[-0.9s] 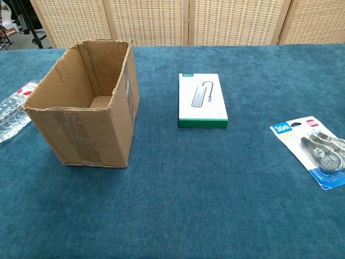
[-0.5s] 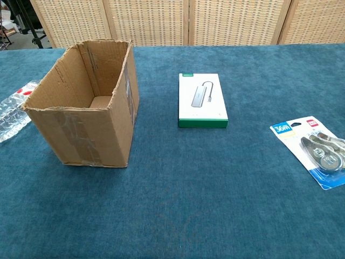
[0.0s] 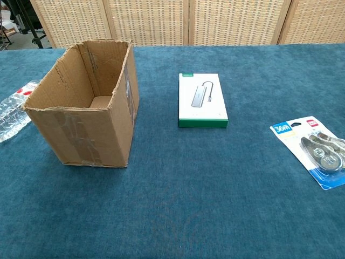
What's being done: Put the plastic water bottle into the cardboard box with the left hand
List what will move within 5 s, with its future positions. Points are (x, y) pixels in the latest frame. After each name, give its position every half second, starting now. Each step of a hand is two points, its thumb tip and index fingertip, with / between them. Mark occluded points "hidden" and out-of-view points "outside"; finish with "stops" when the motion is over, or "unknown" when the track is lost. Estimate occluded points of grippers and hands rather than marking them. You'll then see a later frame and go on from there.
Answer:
clear plastic water bottle: (19, 108) (19, 108) (19, 108) (19, 108) (19, 108) (19, 108) (19, 108) (19, 108) (17, 106) (15, 97) (11, 66)
left robot hand: outside outside outside outside outside outside (23, 108)/(16, 70) (33, 116)/(26, 80) (23, 115)/(22, 86) (18, 106)/(18, 80) (7, 75)/(8, 46)

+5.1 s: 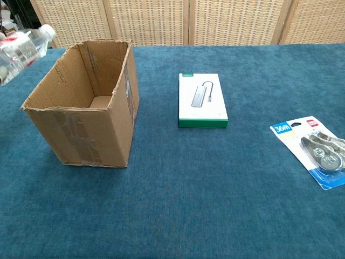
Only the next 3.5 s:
clear plastic water bottle: (10, 58) (2, 21) (31, 15) (60, 19) (91, 28) (104, 54) (98, 72) (95, 75)
left robot hand: (4, 68)/(5, 38) outside (29, 16)/(29, 0) (61, 21)/(59, 0) (90, 34)/(88, 4) (103, 50)/(108, 17) (99, 49)/(106, 17) (53, 40)/(63, 6)

